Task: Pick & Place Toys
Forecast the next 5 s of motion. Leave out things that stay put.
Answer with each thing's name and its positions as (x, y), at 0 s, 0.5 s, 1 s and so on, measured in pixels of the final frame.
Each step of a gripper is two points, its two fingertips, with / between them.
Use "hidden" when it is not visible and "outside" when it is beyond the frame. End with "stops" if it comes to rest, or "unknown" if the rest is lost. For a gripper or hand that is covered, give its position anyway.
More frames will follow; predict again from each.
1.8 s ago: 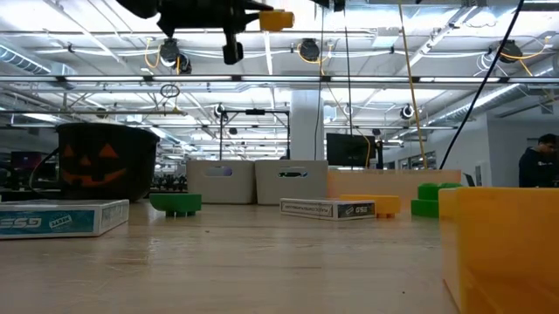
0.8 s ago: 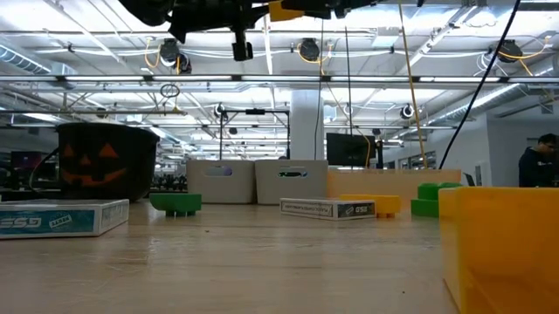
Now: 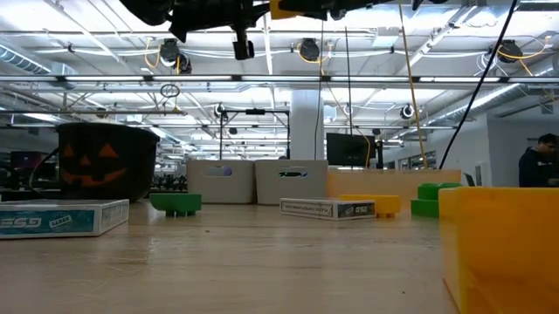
small yellow toy block: (286, 8) (287, 8) (288, 10) (291, 19) (298, 41) (292, 81) (287, 121) (284, 152) (288, 163) (290, 168) (291, 174)
robot's left gripper: (282, 0)/outside (282, 2)/outside (284, 9)/outside (270, 22)/outside outside outside outside outside outside outside outside
robot's right gripper: (280, 6)/(285, 9) (280, 6)/(284, 9) (280, 6)/(285, 9) (284, 20)/(289, 25) (294, 34)/(299, 39) (271, 73)/(275, 79) (266, 110)/(271, 115) (276, 155)/(281, 158) (286, 164)/(289, 166) (288, 169)/(290, 170) (292, 182)/(294, 182)

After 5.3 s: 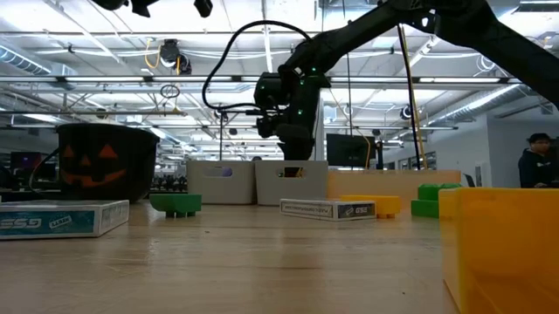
robot's left gripper: outside outside outside outside outside outside outside (105, 56)/(110, 35) (62, 93)/(78, 81) outside/(24, 81) outside
robot's right gripper: (290, 181)/(292, 182) (290, 181)/(291, 182) (289, 181)/(291, 182) (287, 167)/(290, 168) (268, 110)/(274, 117) (251, 49)/(258, 64) (270, 2)/(274, 25) outside outside outside outside/(268, 4)

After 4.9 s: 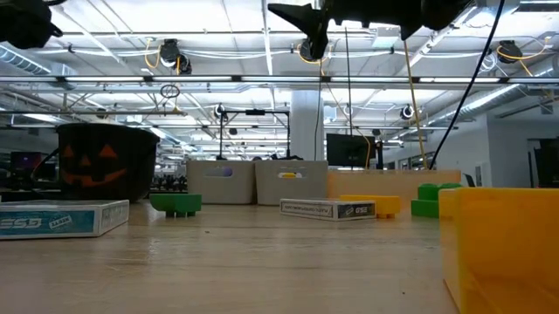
robot's left gripper: outside outside outside outside outside/(23, 130) outside outside outside outside/(14, 182) outside/(19, 175) (5, 171)/(25, 177)
robot's right gripper: outside/(268, 4) outside/(268, 8) outside/(269, 11) outside/(269, 13) outside/(269, 15) outside/(269, 20) stops

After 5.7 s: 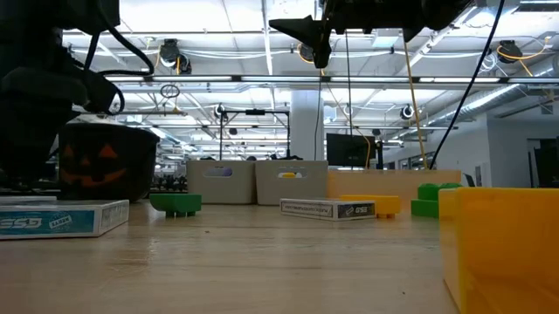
white playing card box: (14, 207) (11, 207) (11, 207) (11, 207) (11, 207) (11, 207) (10, 207) (29, 187) (47, 168) (79, 163) (133, 179)
robot's left gripper: (7, 175)/(29, 180) outside outside outside outside outside outside outside (13, 192)/(33, 183) (105, 144)/(126, 117) (184, 76)/(197, 43)
robot's right gripper: outside/(269, 21) outside/(269, 21) outside/(269, 21) outside/(269, 21) outside/(269, 21) outside/(269, 21) outside/(269, 21) outside/(269, 21) outside/(269, 15) outside/(268, 11) outside

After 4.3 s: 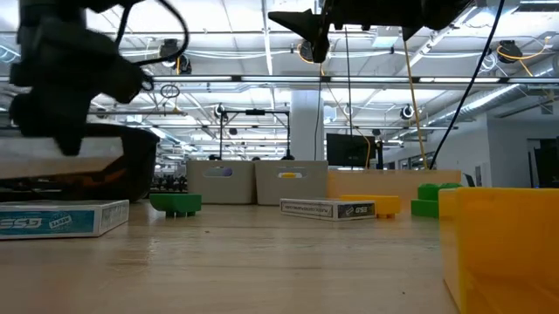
white playing card box: (58, 156) (112, 173) (155, 186) (155, 186) (155, 186) (155, 186) (155, 186) (154, 185) (157, 189) (162, 196) (164, 196)
green toy block: (176, 204) (180, 204) (183, 203) (183, 203) (183, 203) (183, 203) (183, 203) (179, 203) (167, 203) (160, 201) (160, 201)
robot's left gripper: (58, 171)/(76, 156) (169, 91)/(185, 55) (182, 81)/(196, 53) (175, 87)/(188, 54) (170, 117)/(182, 79) (161, 130)/(172, 109) (144, 150)/(164, 134) (147, 177)/(165, 170) (142, 191)/(158, 183) (133, 196)/(144, 189) (126, 204)/(134, 201)
robot's right gripper: outside/(268, 12) outside outside/(284, 8) outside/(284, 12) outside/(286, 21) (296, 17)/(291, 41) stops

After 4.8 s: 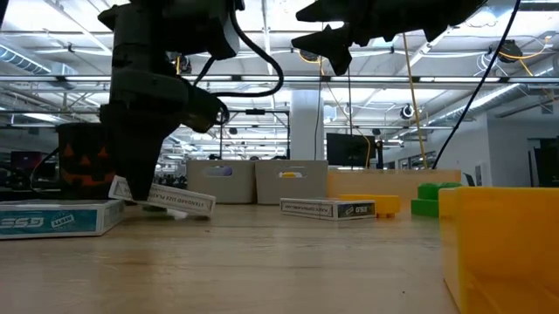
white playing card box: (162, 196) (168, 194) (172, 186) (184, 149) (199, 96) (222, 70) (225, 66) stops
robot's left gripper: (129, 201)/(138, 196) (130, 204)/(139, 201) (132, 204)/(141, 200) (145, 159)/(157, 147) (172, 114)/(187, 95) (197, 91)/(212, 70) (200, 89)/(214, 67) (200, 89)/(213, 67) (198, 90)/(214, 65) (196, 81)/(213, 50) (194, 51)/(213, 17)
robot's right gripper: (296, 18)/(292, 42) (296, 18)/(292, 42) (296, 18)/(292, 42) (299, 12)/(295, 38) (296, 24)/(296, 56) (270, 38)/(272, 70) (249, 42)/(248, 71) (241, 53)/(241, 71) (241, 62)/(241, 71) (242, 63)/(243, 72) (247, 54)/(246, 62)

